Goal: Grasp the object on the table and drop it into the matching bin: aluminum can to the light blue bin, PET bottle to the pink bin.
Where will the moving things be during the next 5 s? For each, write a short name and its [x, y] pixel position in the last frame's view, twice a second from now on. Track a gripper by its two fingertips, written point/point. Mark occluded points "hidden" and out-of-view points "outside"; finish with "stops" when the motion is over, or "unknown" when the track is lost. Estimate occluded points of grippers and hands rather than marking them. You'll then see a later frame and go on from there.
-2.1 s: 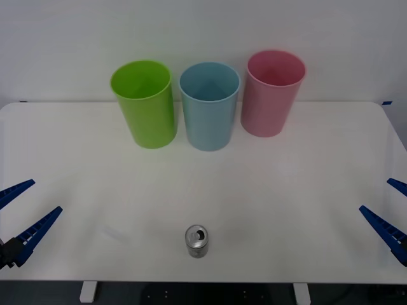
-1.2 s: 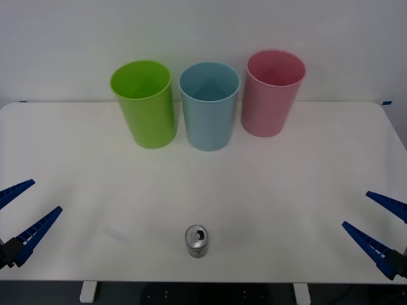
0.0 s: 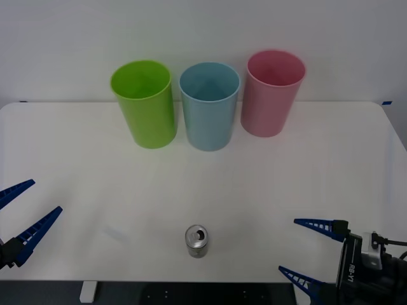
black aluminum soda can: [197, 241] [197, 241] [197, 241] [197, 241] [197, 241] [197, 241] [197, 241] [201, 237] [206, 231] [226, 215] [249, 184]
robot's right gripper: [282, 266]/[296, 223] [254, 272]/[267, 226] [227, 269]/[243, 225] [209, 270]/[227, 228] [191, 266]/[210, 227] [178, 263]/[197, 224] [180, 256]/[194, 228] [187, 240]/[188, 238] [194, 231]/[195, 229] [214, 212]/[216, 210] [235, 178]/[237, 177]

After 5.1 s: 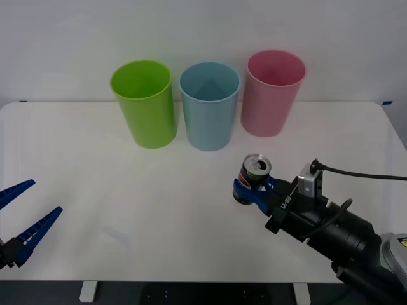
black aluminum soda can: [252, 179] [268, 141] [273, 100] [266, 67] [244, 55] [222, 50] [210, 46] [209, 57] [209, 114] hidden hidden
robot's right gripper: [238, 174]/[239, 172] [253, 137]/[254, 136] [258, 93]/[259, 92] [250, 60]/[252, 60] [229, 54]/[231, 53] [209, 48]/[211, 47] [199, 43]/[200, 42] [195, 43]/[205, 40] [186, 47]/[216, 35] [195, 49]/[224, 38] [220, 64]/[249, 49]

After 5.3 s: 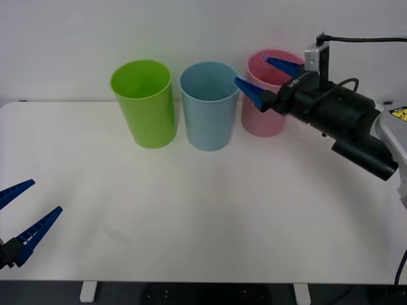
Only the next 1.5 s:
robot's right gripper: [240, 80]/[269, 62] [281, 119]/[310, 95] [313, 154]/[342, 126] [328, 187]/[357, 158]

